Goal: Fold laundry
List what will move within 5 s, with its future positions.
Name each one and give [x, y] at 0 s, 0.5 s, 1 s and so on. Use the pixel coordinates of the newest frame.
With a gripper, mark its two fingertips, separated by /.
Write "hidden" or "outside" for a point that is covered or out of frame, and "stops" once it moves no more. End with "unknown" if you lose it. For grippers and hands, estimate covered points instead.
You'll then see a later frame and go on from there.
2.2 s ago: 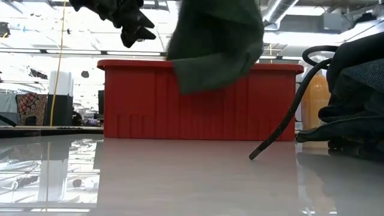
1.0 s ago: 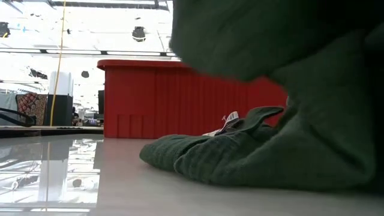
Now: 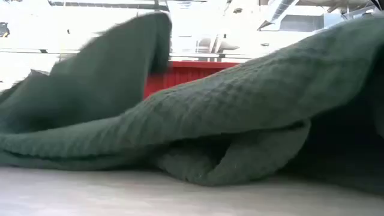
green button-up shirt: [201, 114] [201, 119] [199, 118] [197, 118] [186, 111] [139, 81] [79, 100] [51, 121] stops
right gripper: outside [119, 16]/[122, 16] [144, 52]/[149, 51] [169, 88]/[176, 87] [179, 108]/[187, 107] [131, 63]/[137, 65] [134, 23]/[148, 35] [137, 24]/[152, 43] [104, 58]/[126, 77] [89, 78]/[116, 100] [87, 80]/[113, 103]

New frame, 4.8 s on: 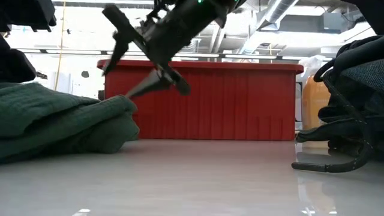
green button-up shirt: [51, 121] [48, 120] [62, 105] [75, 90] [114, 89] [169, 92] [183, 92] [183, 92] [183, 92] [183, 92] [165, 89]
left gripper: outside outside outside [57, 63]/[63, 61] [88, 60]/[93, 57] [48, 62]/[73, 59] [77, 6]/[129, 23] outside outside outside outside
right gripper: [103, 75]/[123, 98] [62, 86]/[99, 111] outside outside outside outside outside outside outside outside outside

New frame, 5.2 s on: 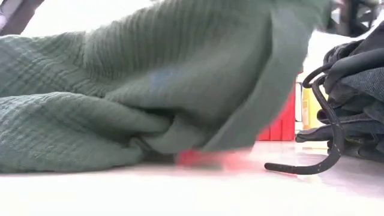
green button-up shirt: [153, 87] [163, 79] [162, 82] [159, 87] [164, 100] [165, 102] [165, 100] [159, 95] [128, 90] [83, 94] [75, 96]
left gripper: outside outside outside [27, 57]/[35, 53] outside outside outside [72, 98]/[97, 85] [77, 67]/[83, 64] outside outside
right gripper: outside outside outside outside [187, 17]/[192, 21] [182, 20]/[187, 23] [183, 13]/[188, 17] [181, 6]/[186, 10] [190, 3]/[194, 12] [217, 21]/[220, 38] [214, 109]/[220, 106]

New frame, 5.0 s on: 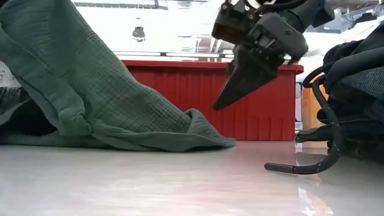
green button-up shirt: [75, 96] [75, 96] [75, 96] [114, 66] [204, 63] [171, 88] [142, 109] [135, 111] stops
right gripper: [214, 109]/[220, 106] [202, 129]/[207, 127] [190, 149]/[194, 148] outside outside outside [167, 53]/[172, 57] [177, 53]/[184, 64] [182, 74]/[190, 81] [187, 94]/[196, 97] [183, 98]/[193, 101]

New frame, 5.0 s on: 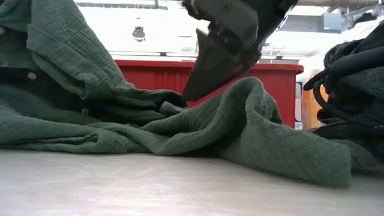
right gripper: [183, 98]/[193, 101] [195, 117]/[202, 119] [212, 72]/[217, 74] [201, 83]/[206, 85] [219, 82]/[224, 80] [235, 86]/[243, 85] [247, 99]/[261, 102] [259, 111]/[280, 119] [256, 117]/[274, 122] [255, 126]/[269, 128] [255, 132]/[263, 133]

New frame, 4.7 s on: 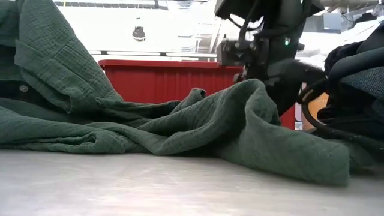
green button-up shirt: [132, 112] [132, 112] [143, 101] [154, 89] [165, 78] [174, 77] [165, 54] [165, 48] [169, 54] [174, 60] [171, 78]
right gripper: [255, 131]/[267, 132] [255, 132]/[260, 133] [281, 102]/[286, 104] [307, 72]/[311, 75] [333, 42]/[337, 46] [317, 18]/[320, 22] outside outside outside outside outside

